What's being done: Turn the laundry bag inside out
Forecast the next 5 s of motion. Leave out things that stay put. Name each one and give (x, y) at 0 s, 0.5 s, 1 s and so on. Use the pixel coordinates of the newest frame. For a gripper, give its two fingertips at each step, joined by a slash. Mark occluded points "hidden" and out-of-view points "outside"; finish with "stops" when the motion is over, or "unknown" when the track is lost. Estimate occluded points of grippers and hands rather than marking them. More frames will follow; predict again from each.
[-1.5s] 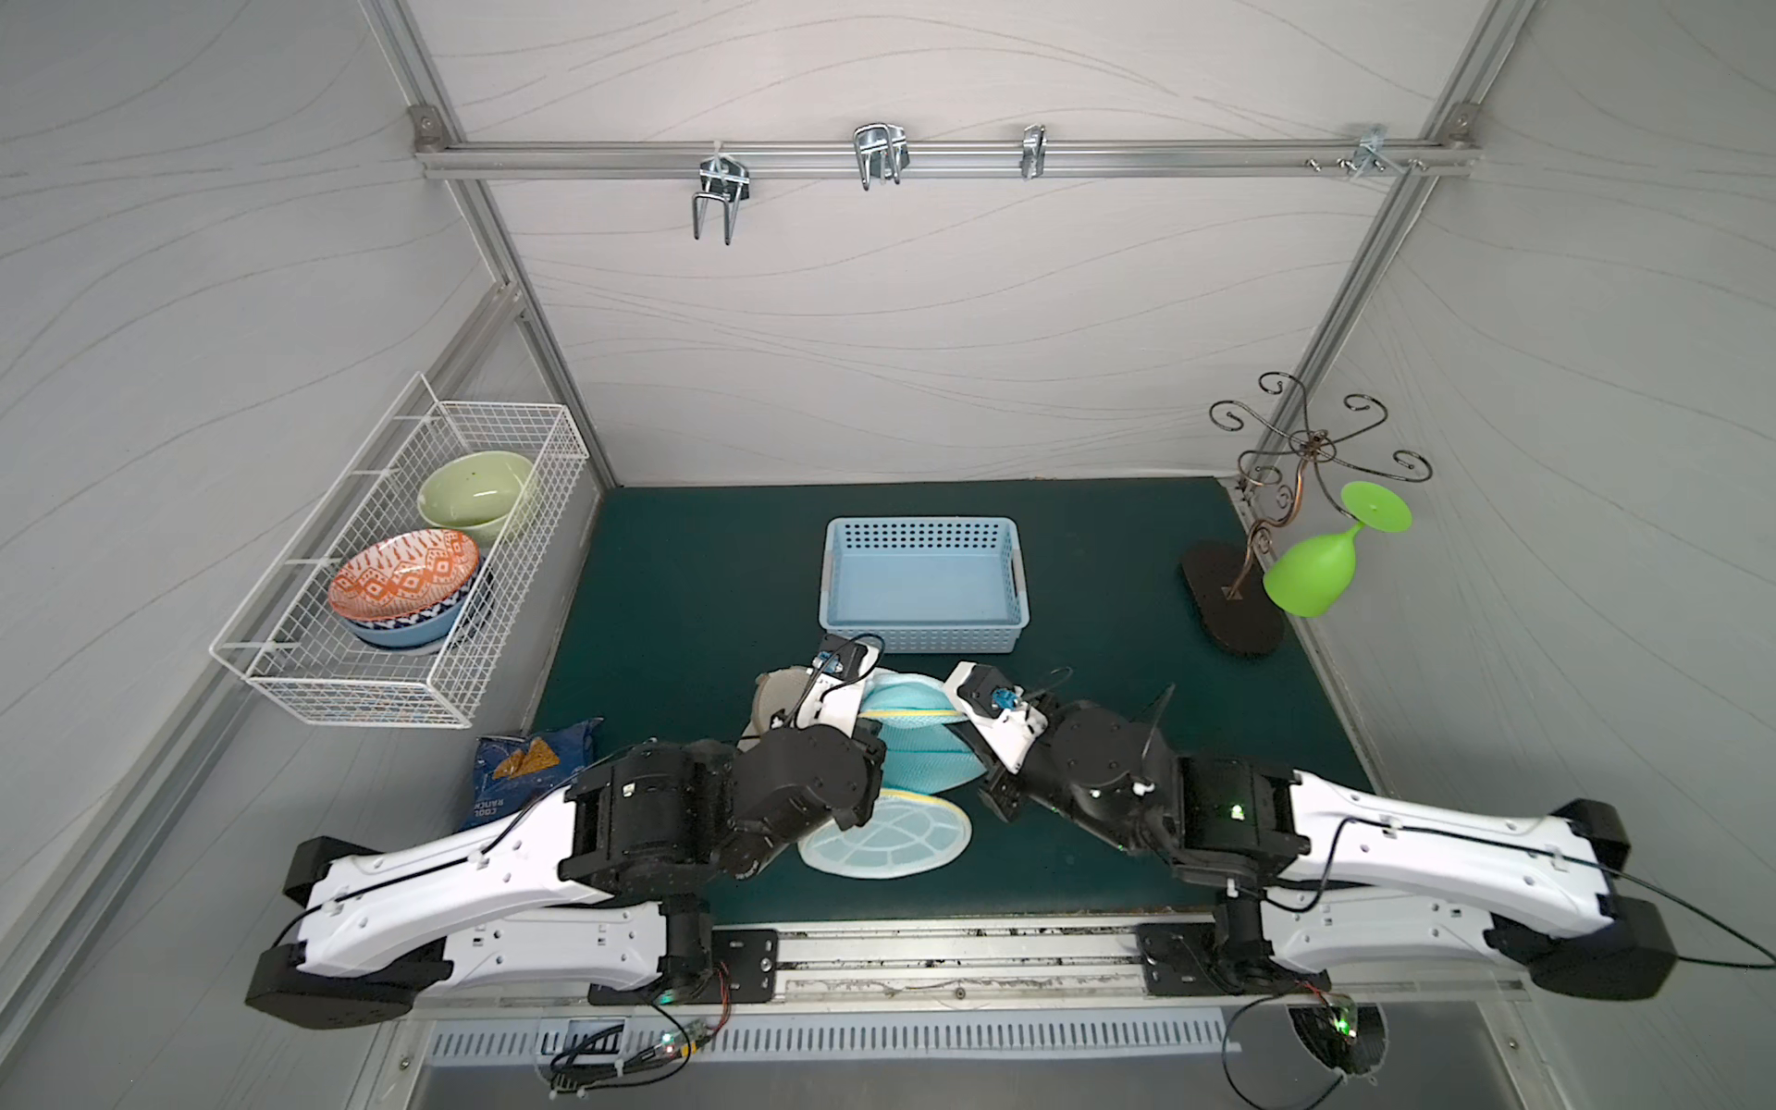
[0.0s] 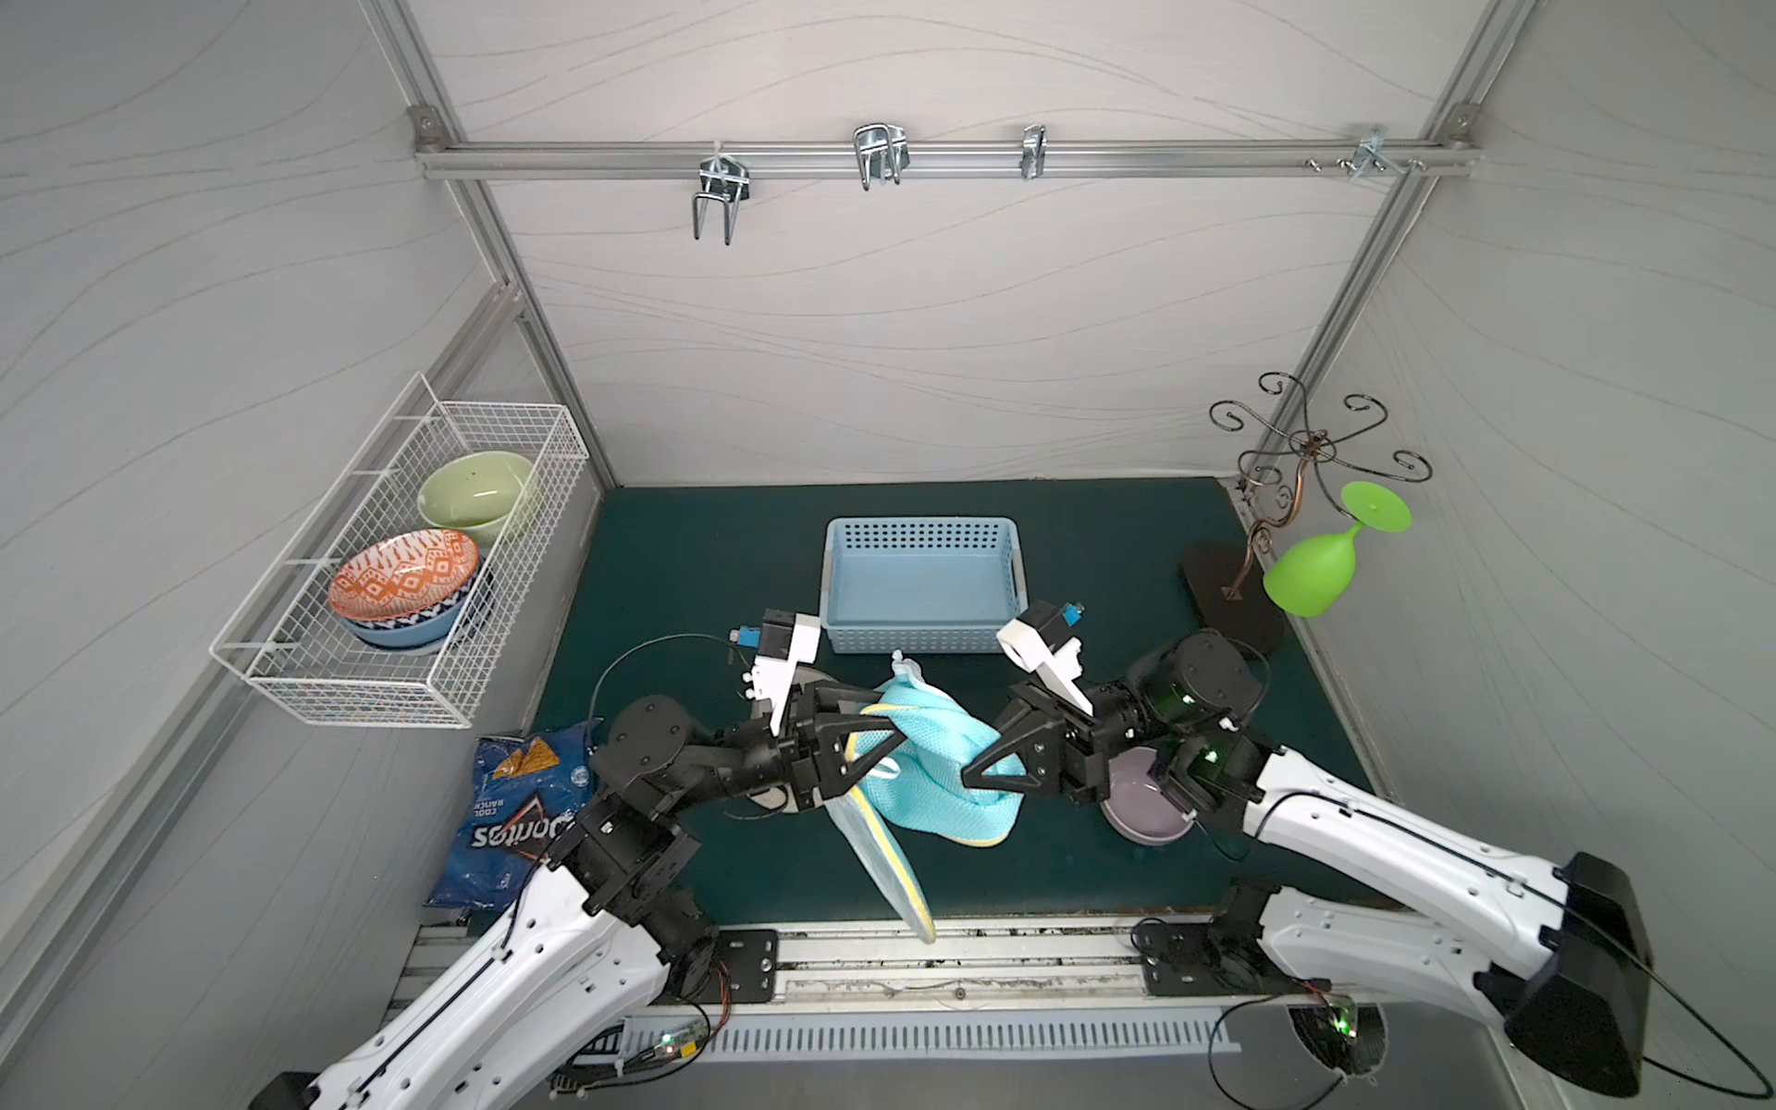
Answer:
turquoise mesh laundry bag: (930, 777) (933, 805) (937, 832) (930, 825) (920, 808) (954, 700) (939, 670) (935, 673) (938, 687) (944, 700) (936, 716)
left gripper: (905, 727)/(907, 735) (915, 728)/(917, 737) (925, 730)/(928, 738) (937, 714)/(938, 723) (949, 695)/(950, 703) (914, 667)/(921, 675) (820, 716)/(831, 731) (733, 688)/(750, 738) (843, 702)/(848, 737) (945, 721)/(937, 744) (946, 707)/(938, 732)
right gripper: (963, 771)/(963, 780) (977, 779)/(977, 787) (991, 787)/(991, 795) (976, 799)/(976, 808) (954, 813)/(954, 821) (1020, 754)/(1020, 762) (1018, 698)/(1018, 707) (1006, 693)/(1006, 701) (987, 689)/(987, 697) (972, 689)/(972, 697) (962, 704)/(962, 712)

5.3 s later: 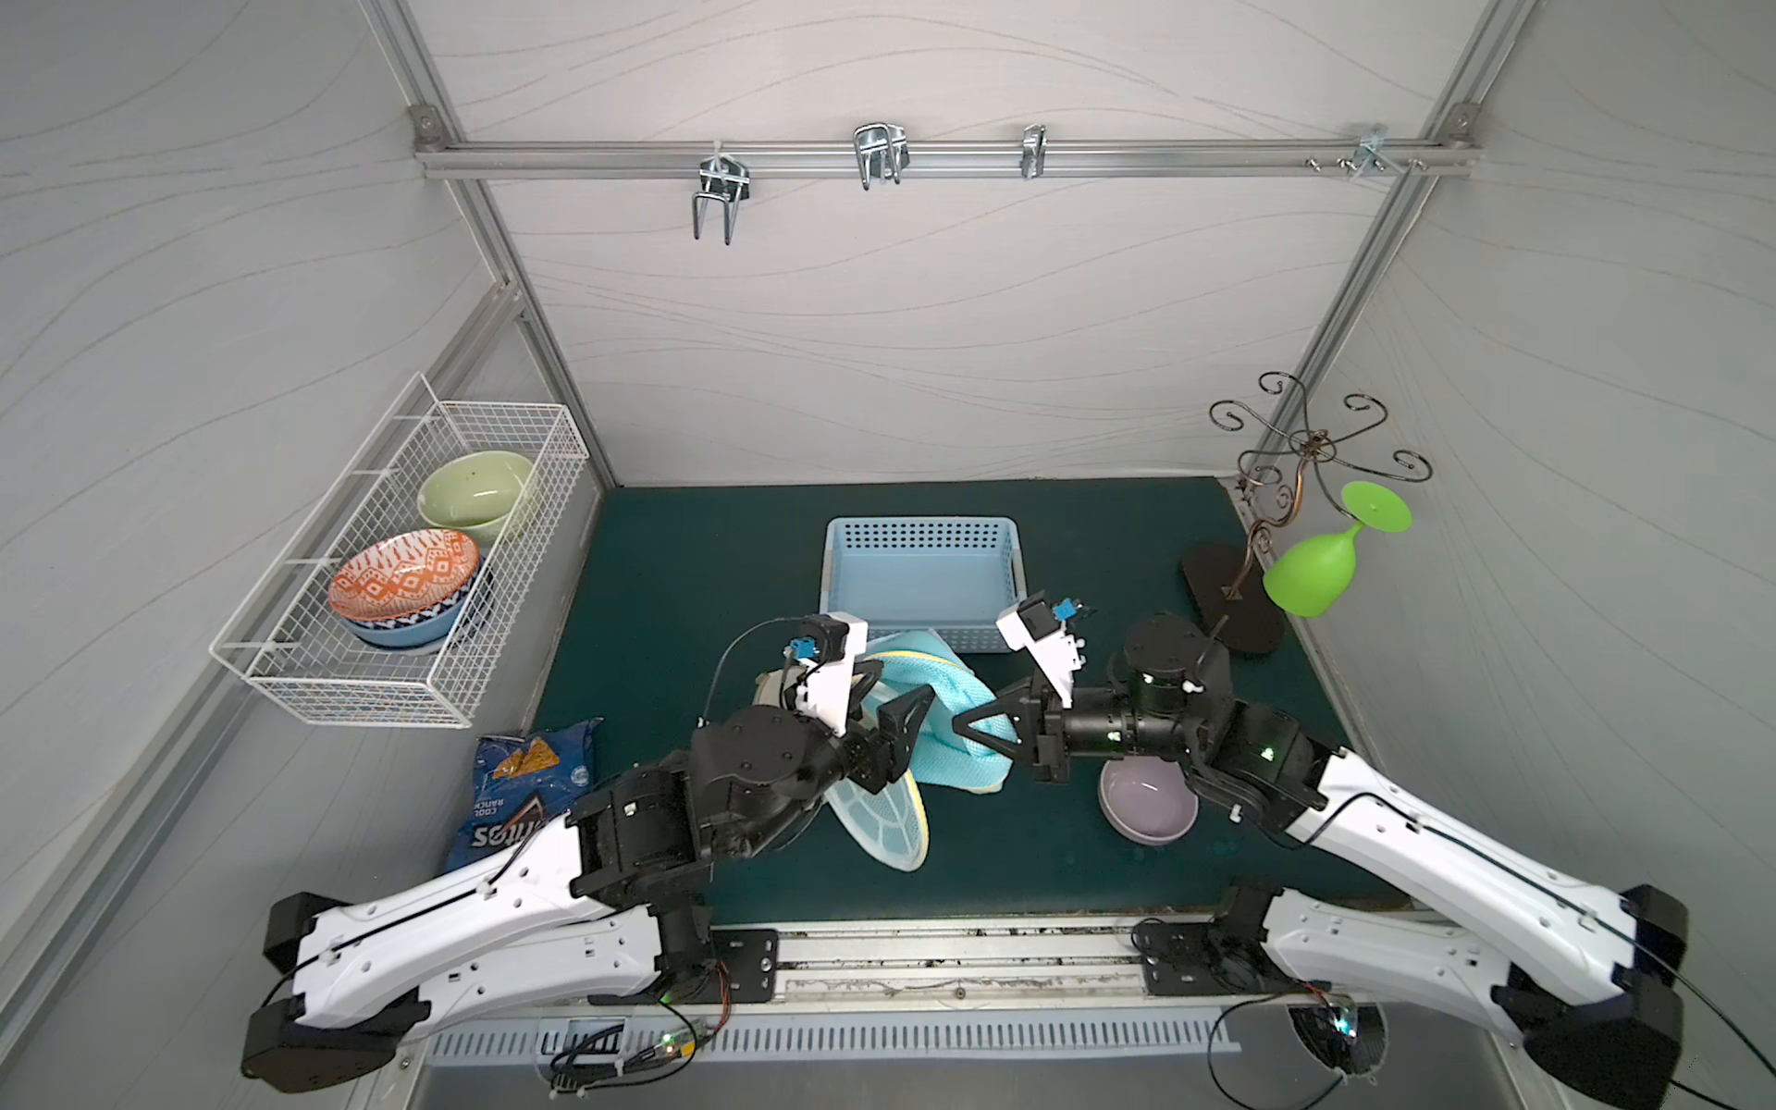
turquoise mesh laundry bag: (916, 733) (905, 755) (902, 771) (918, 732) (891, 699) (875, 689) (892, 682) (907, 676) (884, 674) stops
left gripper: (932, 685)/(930, 702) (957, 697)/(952, 719) (943, 710)/(943, 721) (904, 701)/(905, 711) (852, 688)/(855, 697) (834, 683)/(836, 691) (850, 693)/(853, 701) (868, 690)/(871, 698) (838, 684)/(841, 692) stops
right gripper: (952, 719)/(952, 727) (932, 746)/(932, 755) (921, 766)/(921, 774) (919, 760)/(917, 779) (919, 744)/(913, 783) (932, 728)/(931, 738) (972, 655)/(972, 664) (968, 610)/(968, 618) (1008, 635)/(995, 679) (966, 672)/(960, 722) (901, 708)/(908, 753)

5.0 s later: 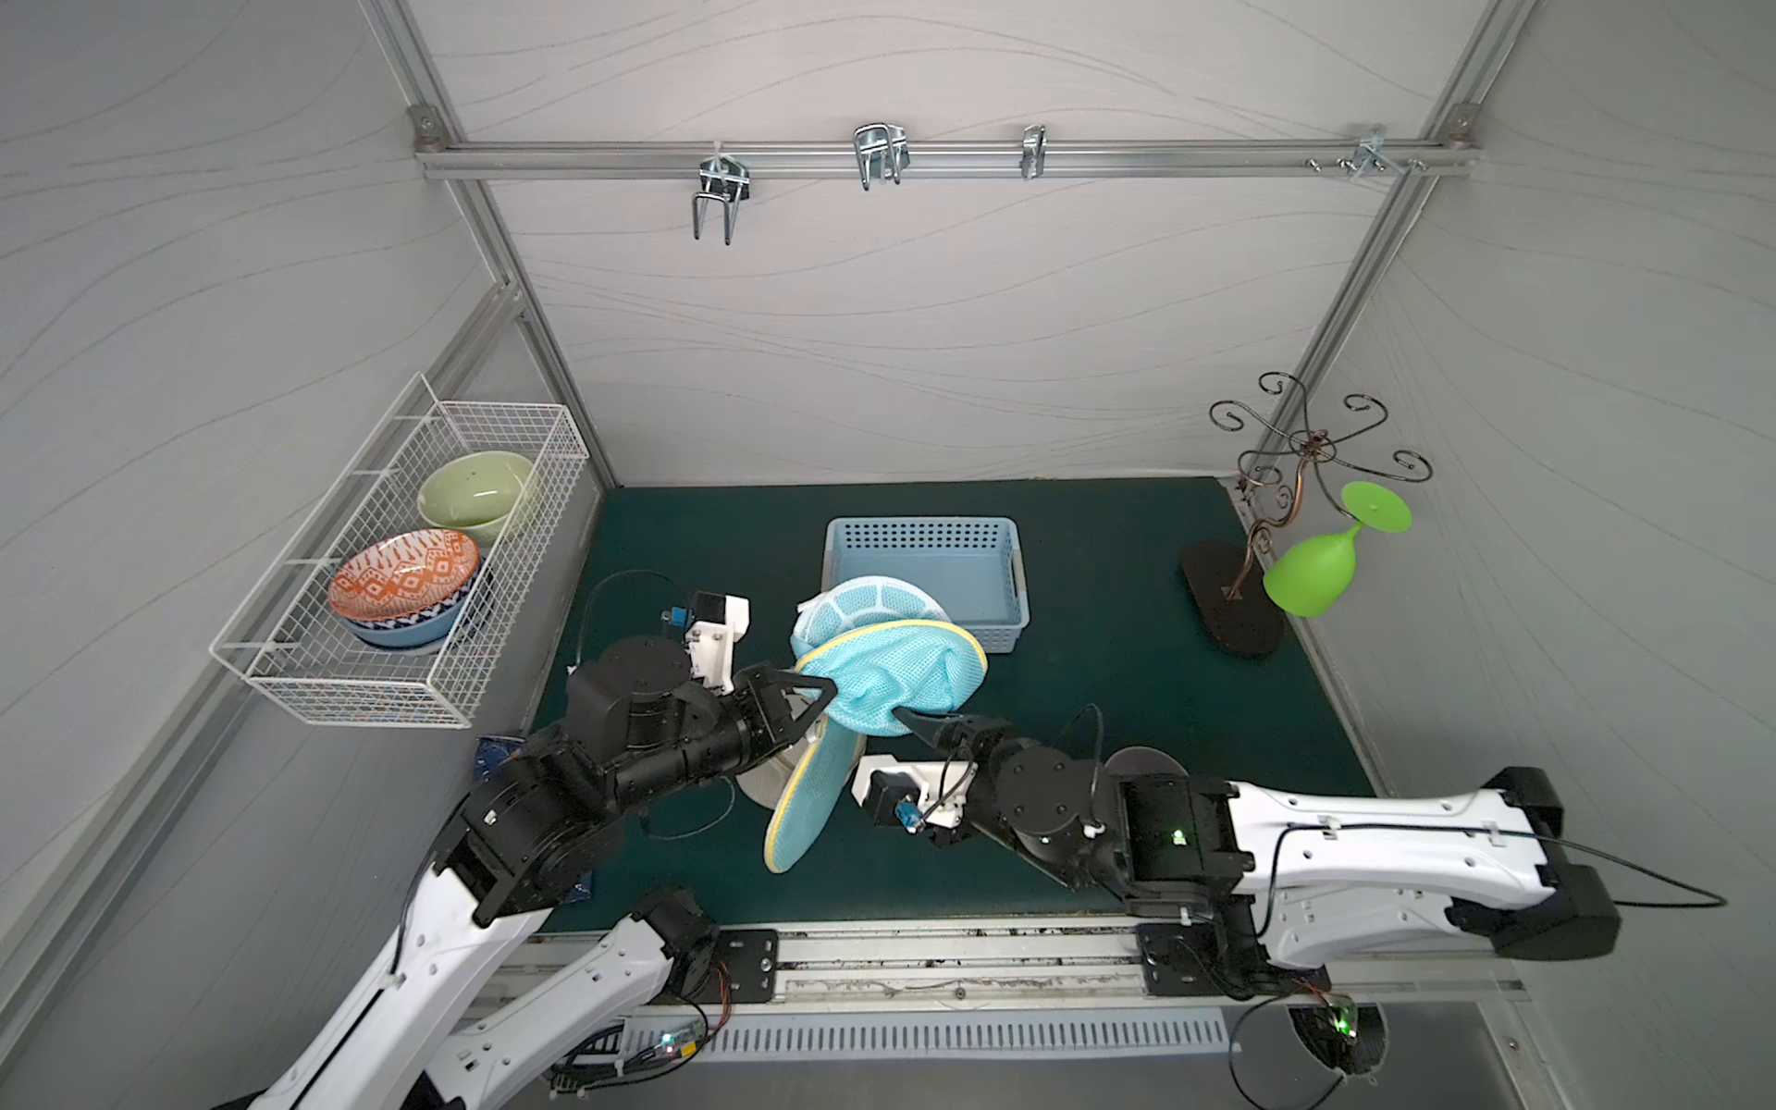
turquoise mesh laundry bag: (877, 683) (894, 660) (906, 638) (899, 626) (906, 615) (911, 612) (896, 623) (892, 621) (895, 622) (900, 623) (912, 646)
left gripper: (835, 683)/(835, 691) (829, 664)/(829, 682) (831, 655)/(831, 678) (863, 684)/(863, 698) (881, 686)/(881, 700) (888, 676)/(888, 692) (887, 672)/(887, 685) (880, 679)/(881, 689) (841, 667)/(845, 674) (797, 639)/(805, 649) (788, 622)/(798, 641)
right gripper: (896, 710)/(905, 755) (918, 655)/(925, 681) (927, 608)/(933, 620) (885, 593)/(895, 611) (896, 587)/(905, 606) (919, 588)/(924, 606) (904, 596)/(906, 607) (907, 589)/(909, 598) (931, 603)/(931, 612) (955, 647)/(955, 655) (961, 696)/(962, 704)

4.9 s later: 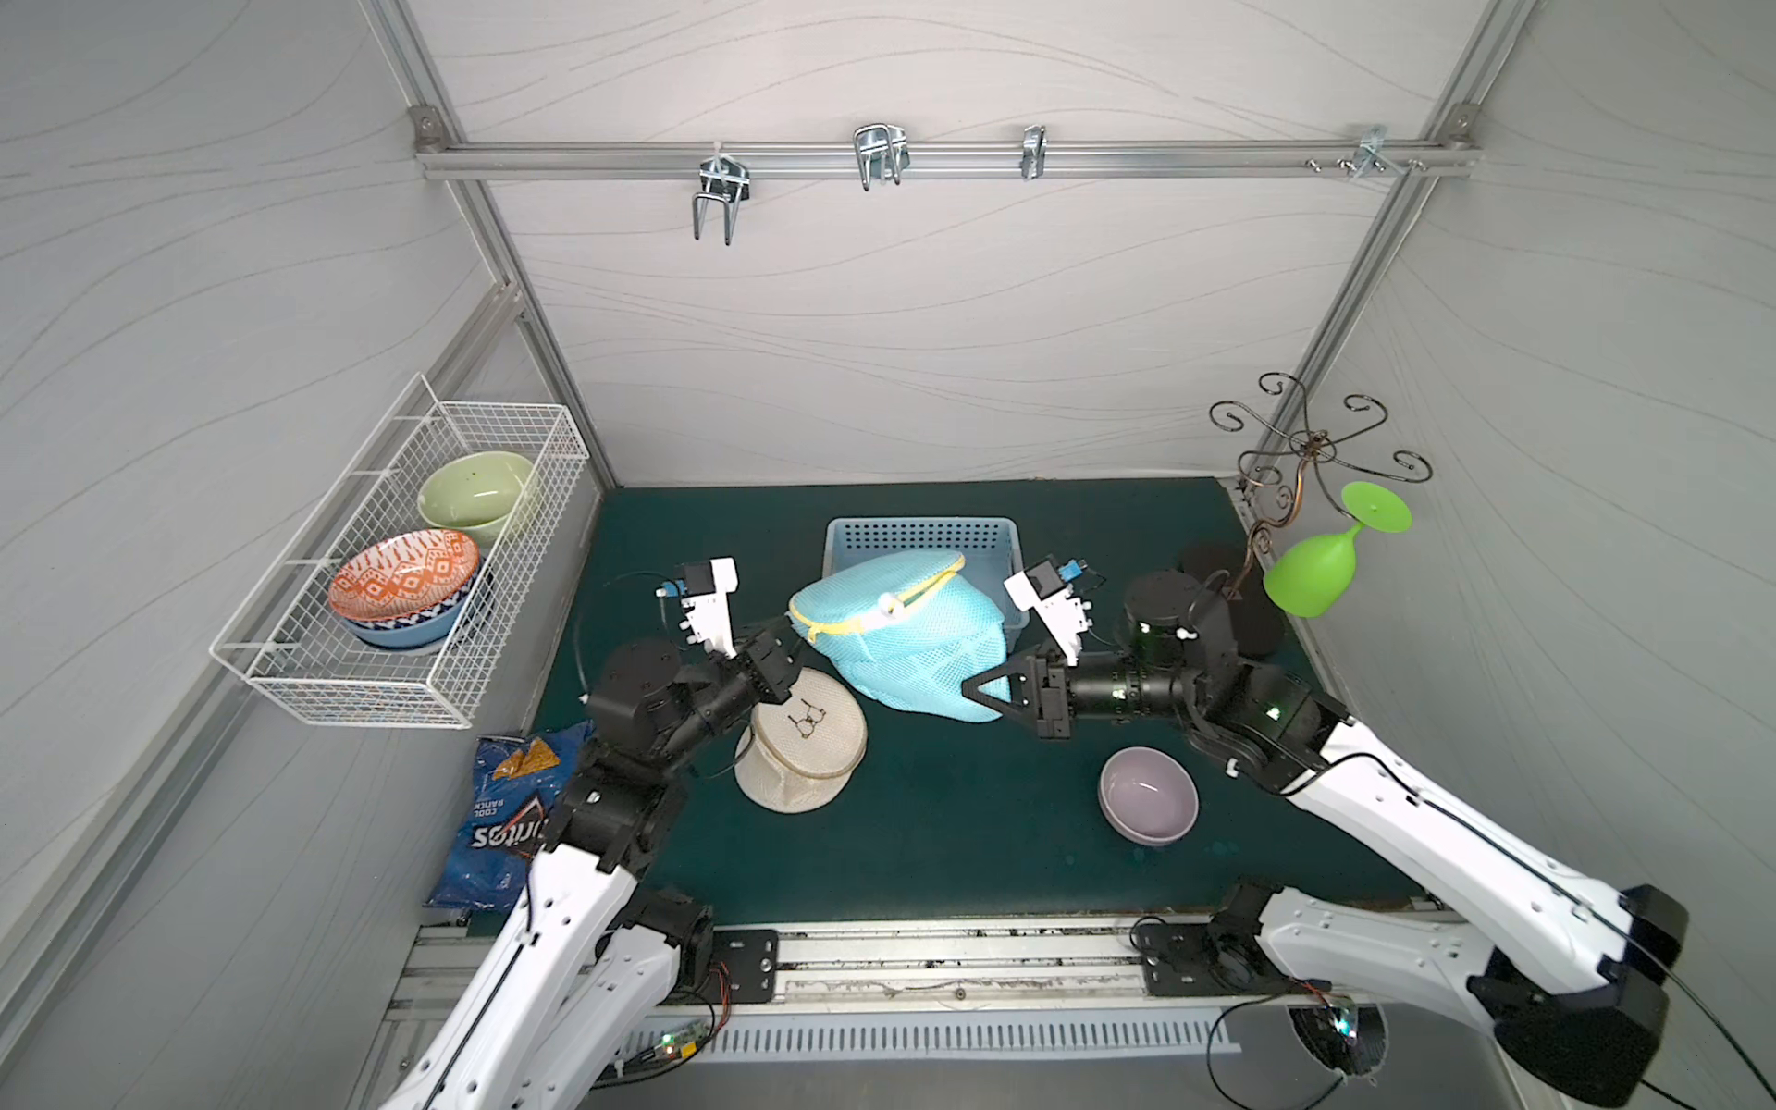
turquoise mesh laundry bag: (907, 630) (943, 755) (955, 763) (929, 758) (920, 768) (944, 763) (898, 766) (857, 777) (857, 771) (864, 759) (890, 769)
left gripper: (788, 624)/(799, 644) (785, 605)/(788, 622) (863, 694)/(866, 705) (894, 746)/(897, 754) (863, 714)/(865, 723) (891, 705)/(893, 714) (851, 710)/(854, 719) (831, 715)/(833, 723) (837, 709)/(841, 718) (839, 699)/(843, 710) (860, 722)/(862, 731)
right gripper: (960, 683)/(960, 691) (968, 783)/(971, 791) (982, 783)/(985, 791) (961, 764)/(962, 773) (951, 768)/(951, 776) (977, 740)/(977, 748) (950, 710)/(954, 721) (925, 734)/(938, 749) (870, 810)/(895, 830) (882, 760)/(896, 776) (939, 716)/(942, 725)

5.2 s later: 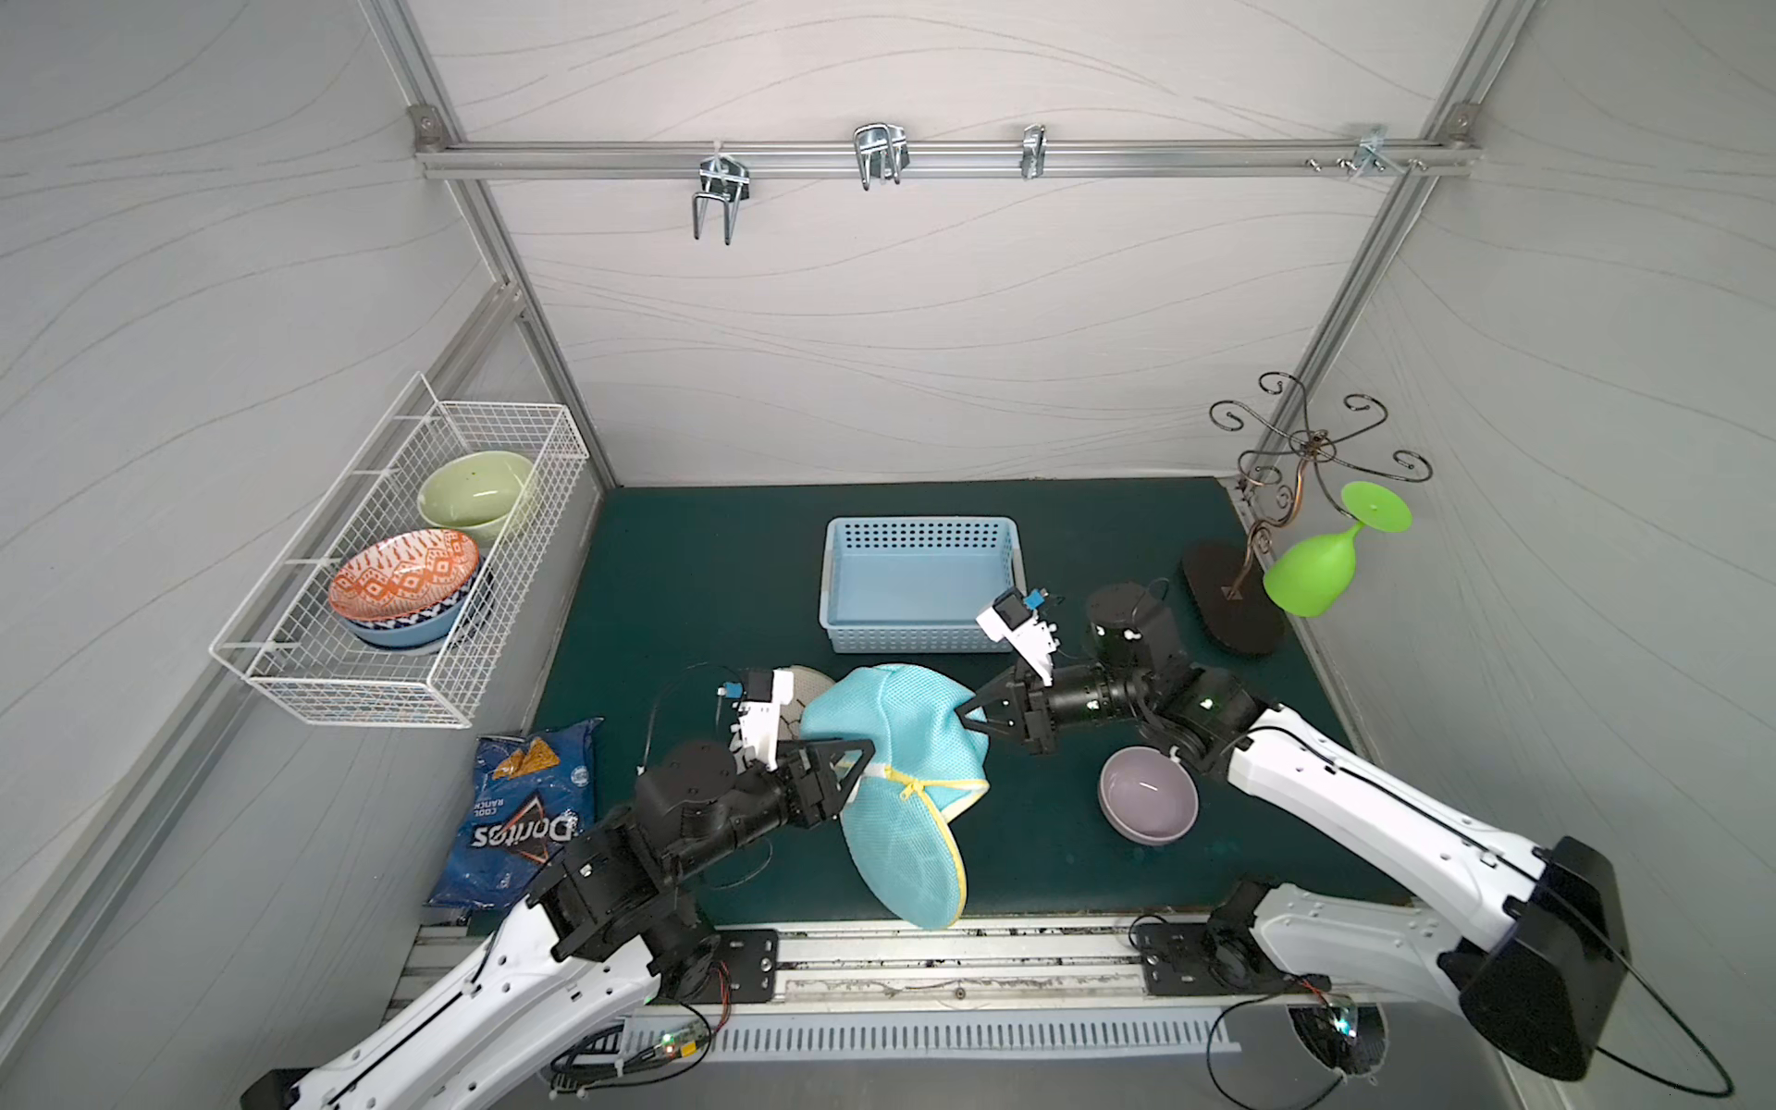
turquoise mesh laundry bag: (899, 774) (911, 779) (912, 780) (889, 810) (889, 836) (895, 834) stops
left gripper: (871, 741)/(874, 752) (884, 774)/(883, 787) (876, 779)/(874, 793) (866, 782)/(865, 796) stops
right gripper: (957, 710)/(960, 721) (963, 703)/(967, 716) (961, 693)/(969, 709) (945, 716)/(955, 736) (933, 725)/(942, 740) (915, 777)/(926, 791) (896, 790)/(910, 809) (894, 780)/(907, 799) (913, 783)/(921, 794) stops

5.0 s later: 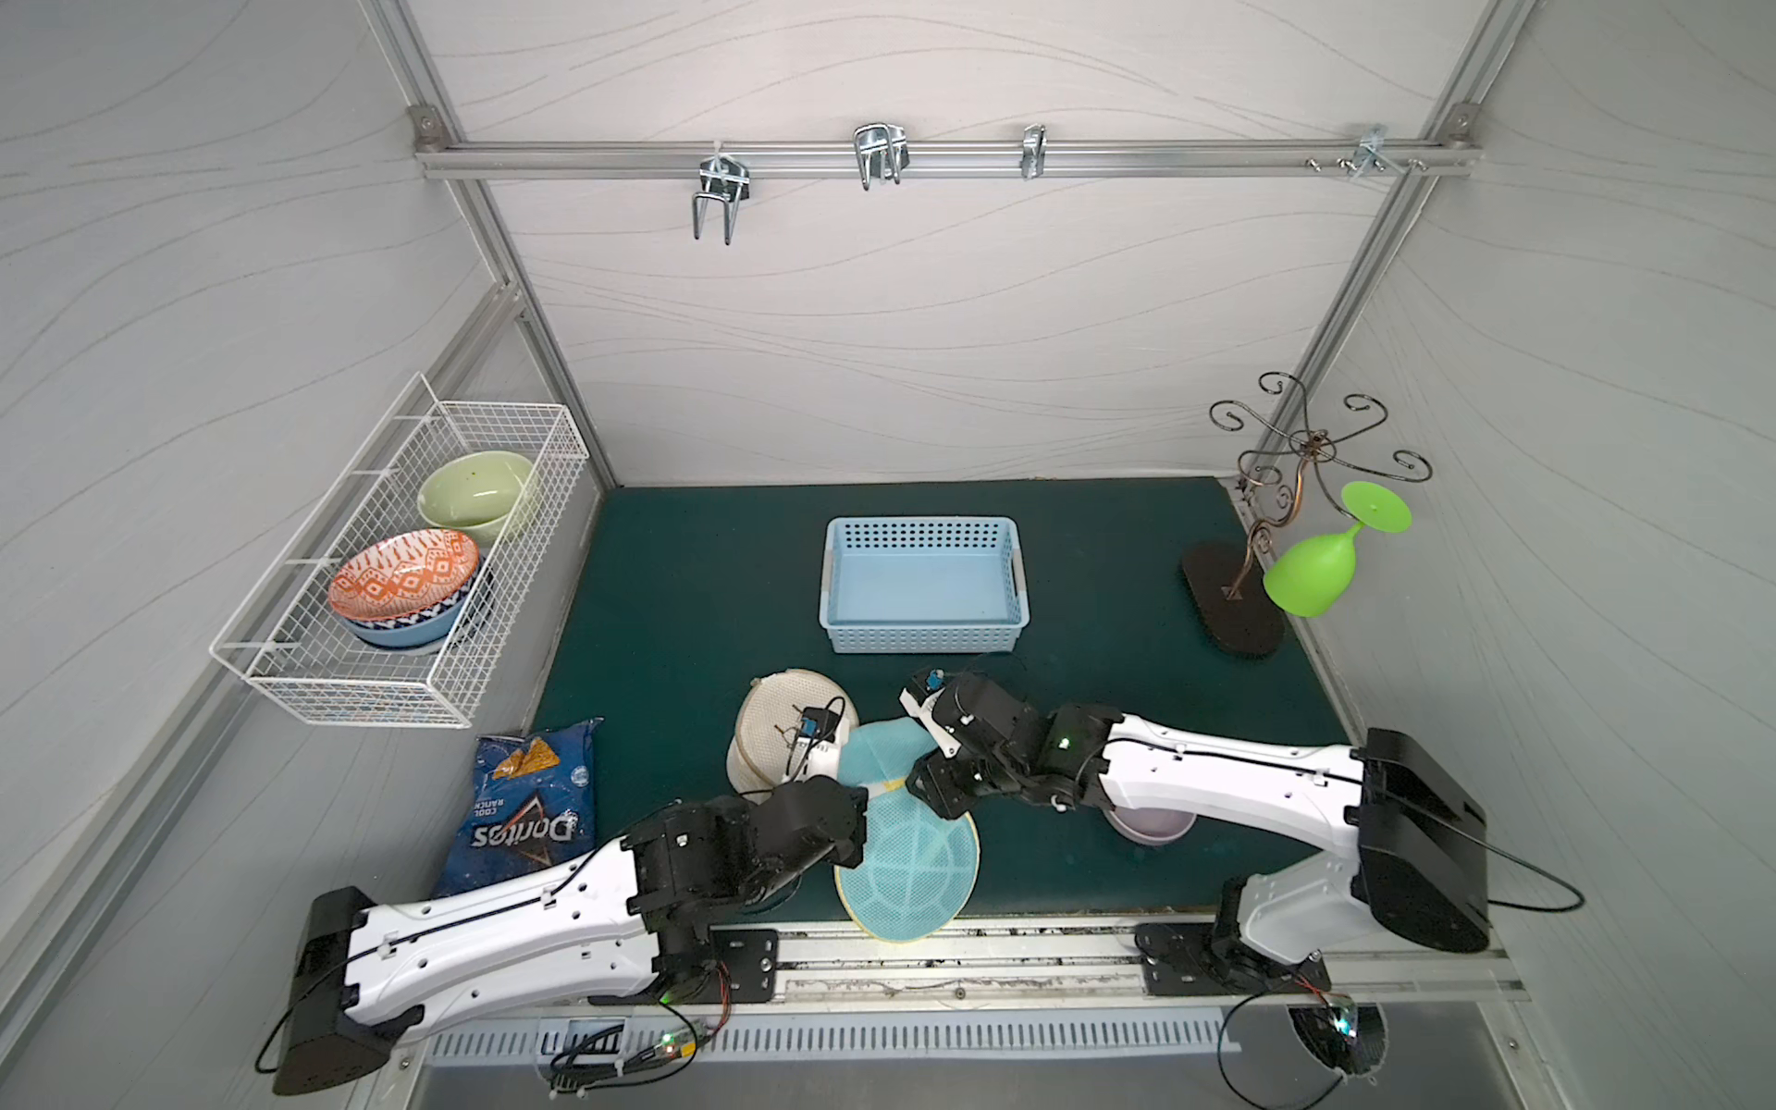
turquoise mesh laundry bag: (905, 830) (905, 827) (899, 800) (894, 773) (891, 763) (893, 787) (895, 804) (902, 803) (904, 787) stops
left gripper: (866, 791)/(866, 802) (866, 785)/(866, 796) (873, 774)/(871, 787) (880, 762)/(876, 778) (890, 752)/(884, 769) (904, 743)/(898, 762) (925, 766)/(914, 789) (905, 767)/(896, 786) (884, 772)/(876, 789) (869, 759)/(854, 788) (875, 772)/(860, 797)
right gripper: (907, 780)/(913, 791) (927, 771)/(932, 783) (936, 755)/(942, 765) (946, 738)/(951, 747) (949, 734)/(956, 742) (943, 755)/(950, 763) (939, 759)/(947, 767) (939, 745)/(945, 753) (950, 731)/(955, 739) (952, 741)/(959, 750) (947, 765)/(955, 773)

